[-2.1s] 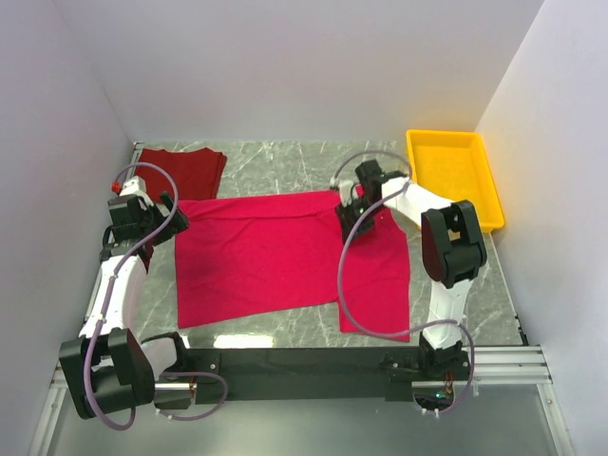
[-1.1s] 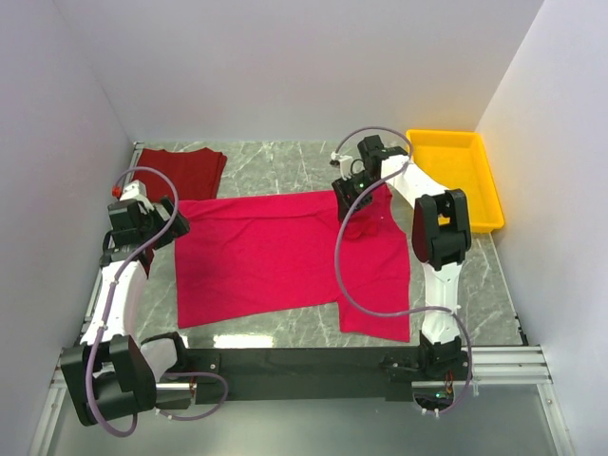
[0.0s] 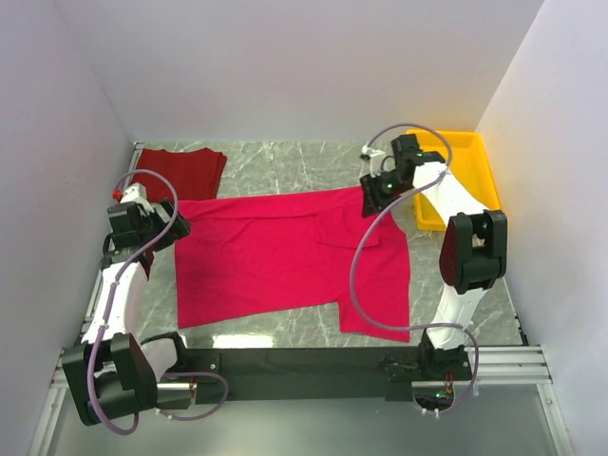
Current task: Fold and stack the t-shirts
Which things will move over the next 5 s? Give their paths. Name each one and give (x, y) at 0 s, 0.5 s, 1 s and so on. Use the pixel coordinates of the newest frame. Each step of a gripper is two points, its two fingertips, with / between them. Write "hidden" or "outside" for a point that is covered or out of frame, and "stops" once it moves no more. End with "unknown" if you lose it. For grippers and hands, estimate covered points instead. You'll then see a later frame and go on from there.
robot's left gripper: (162, 237)/(188, 223) (169, 236)/(186, 222) (167, 227)/(182, 214) (169, 223)/(183, 210) (167, 224)/(181, 211) (162, 210)/(176, 198) (167, 207)/(176, 200) (176, 212)/(182, 207) (180, 207)/(180, 207) (176, 210)/(176, 210) (171, 208)/(171, 207)
robot's right gripper: (362, 217)/(370, 213) (367, 222)/(376, 221) (373, 228)/(382, 228) (373, 237)/(377, 238) (377, 243)/(377, 243) (379, 238)/(384, 238) (378, 225)/(384, 225) stops

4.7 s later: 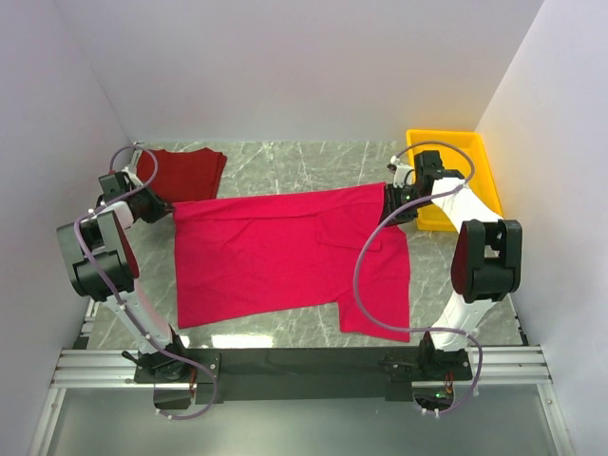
robot's left gripper: (173, 208)/(173, 208) (163, 212)/(172, 203) (168, 221)/(176, 212) (177, 223)/(179, 221) (172, 225)/(179, 217) (130, 205)/(154, 186) (169, 264)/(183, 239) (194, 307)/(208, 279) (195, 326)/(204, 302) (197, 337)/(202, 318) (201, 322)/(202, 317)
robot's right gripper: (380, 225)/(384, 225) (380, 225)/(384, 225) (379, 225)/(384, 225) (379, 225)/(384, 225) (380, 226)/(384, 225) (388, 226)/(393, 219) (409, 293)/(405, 282) (406, 291)/(403, 280) (403, 285)/(400, 274) stops

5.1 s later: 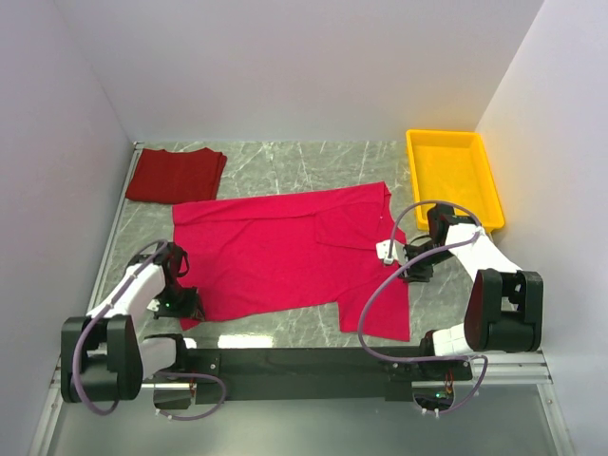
bright pink-red t-shirt: (295, 258) (295, 258) (295, 258) (295, 257) (294, 253) (293, 246) (292, 239) (292, 234) stops
robot's left gripper: (202, 319)/(202, 318) (202, 311)/(202, 311) (203, 310)/(203, 310) (204, 310)/(204, 310) (202, 304)/(202, 304) (194, 292)/(194, 292) (192, 269)/(192, 269) (194, 253)/(194, 253) (196, 250)/(196, 250) (197, 243)/(197, 243) (197, 243)/(197, 243)
robot's right gripper: (404, 282)/(401, 271) (407, 289)/(402, 278) (407, 296)/(401, 285) (401, 289)/(401, 289) (402, 271)/(402, 271) (399, 249)/(399, 249) (396, 241)/(396, 241) (398, 240)/(398, 240) (400, 241)/(400, 241) (401, 236)/(401, 236) (400, 236)/(400, 236)

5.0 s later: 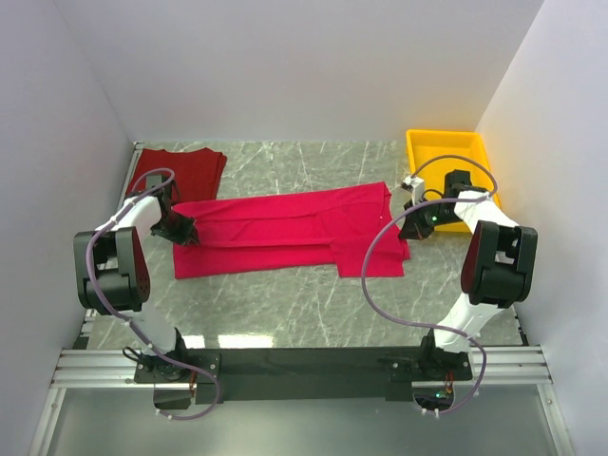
robot's left gripper: (197, 243)/(197, 243) (197, 237)/(197, 237) (195, 240)/(198, 234) (166, 227)/(184, 207) (164, 246)/(184, 225) (162, 247)/(182, 225) (161, 246)/(181, 225) (161, 248)/(181, 227) (163, 249)/(183, 228) stops
robot's right gripper: (399, 236)/(399, 236) (398, 232)/(398, 232) (397, 229)/(398, 228) (391, 223)/(395, 218) (372, 278)/(372, 267) (364, 274)/(365, 266) (361, 258)/(361, 258) (353, 227)/(353, 227) (350, 201)/(355, 192) (358, 221)/(365, 210) (346, 247)/(352, 236)

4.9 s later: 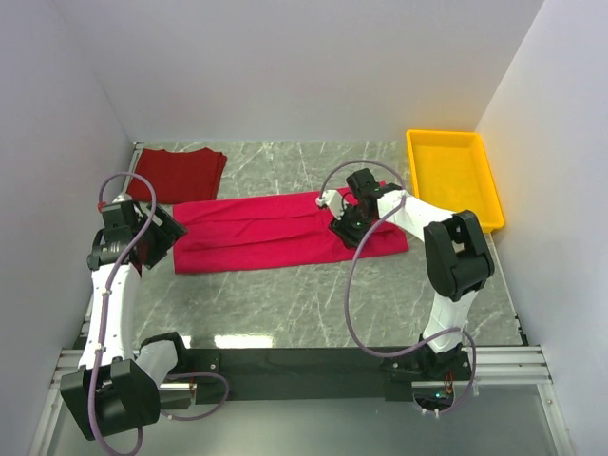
robot's left gripper: (166, 251)/(186, 230) (168, 254)/(187, 233) (168, 253)/(188, 232) (168, 253)/(188, 232) (168, 253)/(188, 233) (175, 256)/(192, 239) (185, 258)/(197, 245) (188, 247)/(195, 237) (185, 234)/(190, 228) (165, 232)/(176, 217) (174, 272)/(184, 259)
robot's right gripper: (346, 247)/(351, 236) (344, 240)/(349, 232) (345, 232)/(345, 232) (361, 203)/(361, 203) (365, 190)/(378, 180) (359, 205)/(367, 198) (356, 220)/(363, 213) stops

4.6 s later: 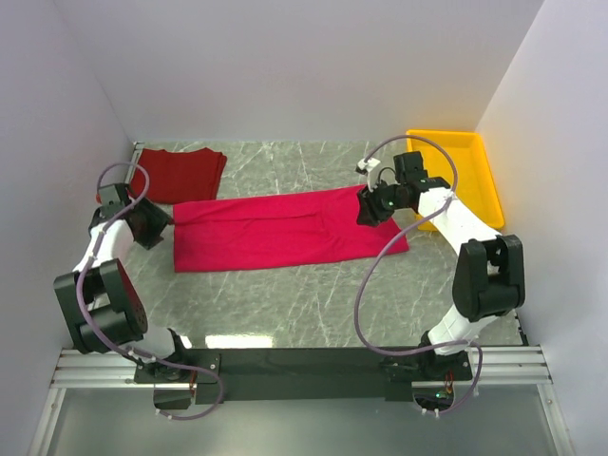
bright pink-red t-shirt: (289, 229) (289, 229) (288, 230) (286, 237) (285, 241) (285, 241) (285, 241) (284, 240) (282, 236) (281, 229) (281, 229)
robot's left gripper: (163, 237)/(175, 222) (174, 273)/(183, 262) (179, 270)/(179, 270) (180, 287)/(180, 287) (163, 277)/(175, 259) (140, 247)/(159, 224) (140, 245)/(159, 222) (141, 245)/(160, 222) (143, 247)/(161, 224) (145, 245)/(163, 222) (150, 236)/(169, 219)
robot's right gripper: (357, 222)/(364, 215) (358, 222)/(365, 216) (363, 219)/(369, 213) (371, 217)/(377, 211) (374, 206)/(383, 201) (369, 180)/(382, 178) (368, 184)/(381, 182) (368, 186)/(371, 186) (360, 169)/(360, 169) (342, 146)/(353, 141) (335, 164)/(347, 151)

